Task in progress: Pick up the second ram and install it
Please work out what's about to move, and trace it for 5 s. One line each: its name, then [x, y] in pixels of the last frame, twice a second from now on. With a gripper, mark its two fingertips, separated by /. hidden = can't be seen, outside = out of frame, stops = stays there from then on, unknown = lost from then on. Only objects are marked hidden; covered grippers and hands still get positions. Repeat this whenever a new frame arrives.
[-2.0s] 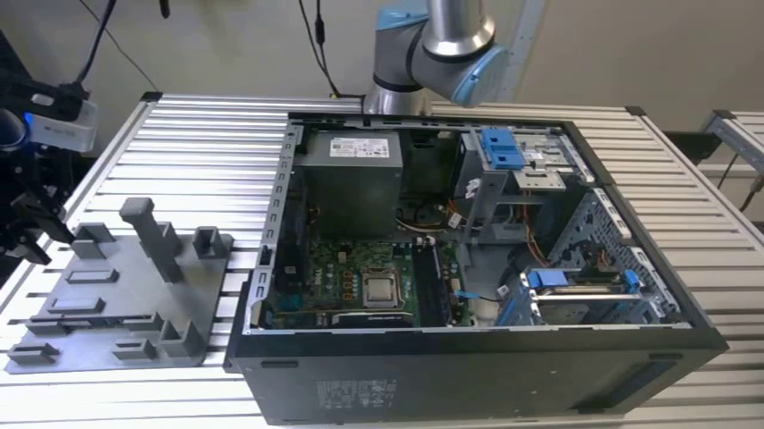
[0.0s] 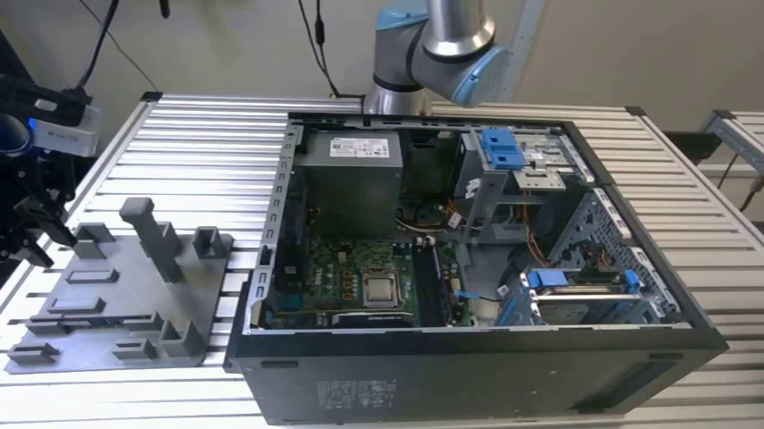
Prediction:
gripper: [67, 249]/[47, 269] [67, 249]/[48, 270] [68, 250]/[49, 270] [69, 251]/[50, 271] [72, 254]/[53, 275] [75, 259]/[58, 280] [78, 263]/[63, 284] [79, 268]/[65, 289] [80, 273]/[67, 293] [83, 275]/[70, 296] [86, 279]/[73, 299]

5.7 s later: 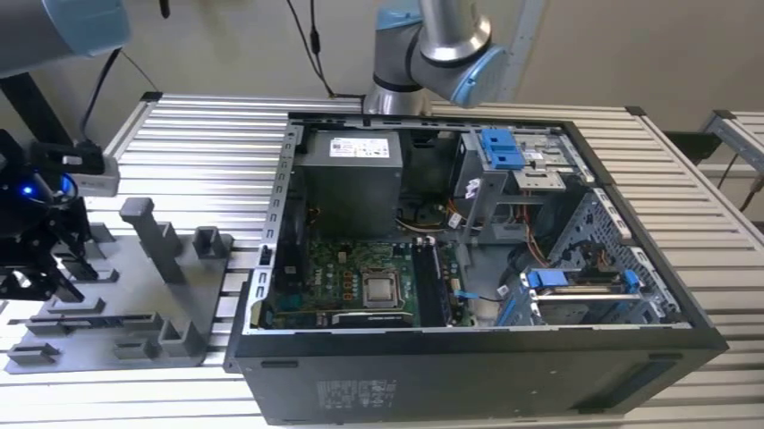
gripper: [90, 284]/[79, 305] [92, 288]/[81, 308] [92, 293]/[83, 313] [93, 299]/[84, 319] [94, 303]/[86, 324] [97, 307]/[89, 327] [100, 310]/[93, 330] [101, 314]/[95, 334] [102, 315]/[96, 335] [101, 318]/[97, 331] [101, 321]/[98, 329]

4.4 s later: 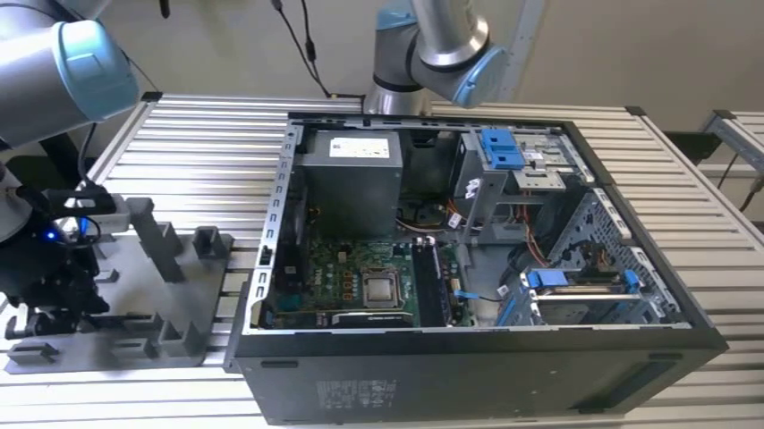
gray RAM stick: [93, 322] [93, 321] [92, 320] [92, 319] [92, 319] [92, 319] [91, 318] [82, 311] [78, 307] stops
gripper: [102, 315]/[96, 334] [101, 321]/[98, 329] [101, 321]/[99, 328] [100, 323]/[99, 326] [101, 323]/[100, 326] [101, 323]/[100, 326] [99, 322]/[98, 325] [91, 313]/[90, 316] [87, 308]/[86, 312] stops

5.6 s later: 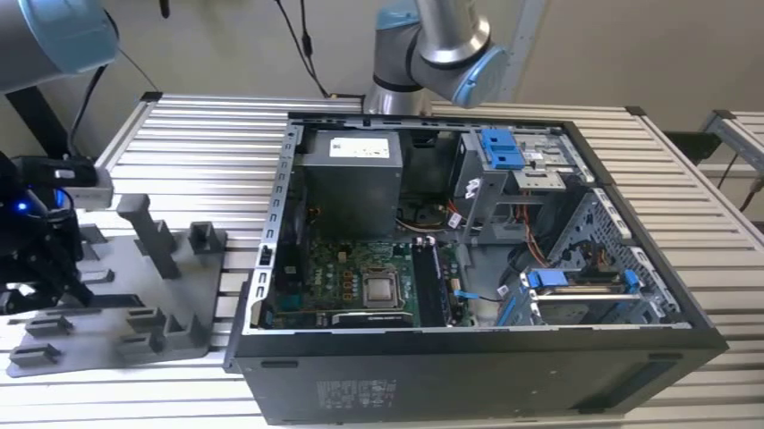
gray RAM stick: [73, 303] [69, 297] [65, 292] [61, 287] [57, 282] [53, 277] [49, 272] [47, 269] [45, 266] stops
gripper: [84, 304]/[82, 308] [79, 299]/[77, 302] [73, 293]/[72, 297] [69, 289]/[67, 292] [64, 284]/[62, 287] [59, 279]/[57, 282] [54, 274]/[52, 278] [52, 271]/[49, 275] [49, 269]/[48, 273] stops

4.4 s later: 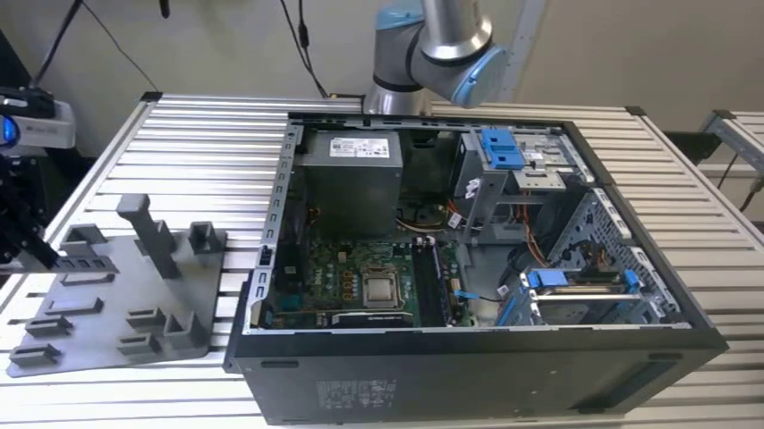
gray RAM stick: [43, 265] [41, 263] [40, 261] [38, 260] [37, 259] [36, 257] [34, 256] [33, 255] [31, 252] [27, 248] [23, 242]
gripper: [48, 268]/[46, 271] [47, 266]/[45, 270] [45, 265]/[43, 268] [44, 264]/[42, 267] [43, 263]/[41, 266] [42, 262]/[40, 266] [40, 260]/[38, 264] [38, 259]/[36, 262] [35, 256]/[33, 260] [31, 252]/[28, 256] [24, 246]/[21, 249]

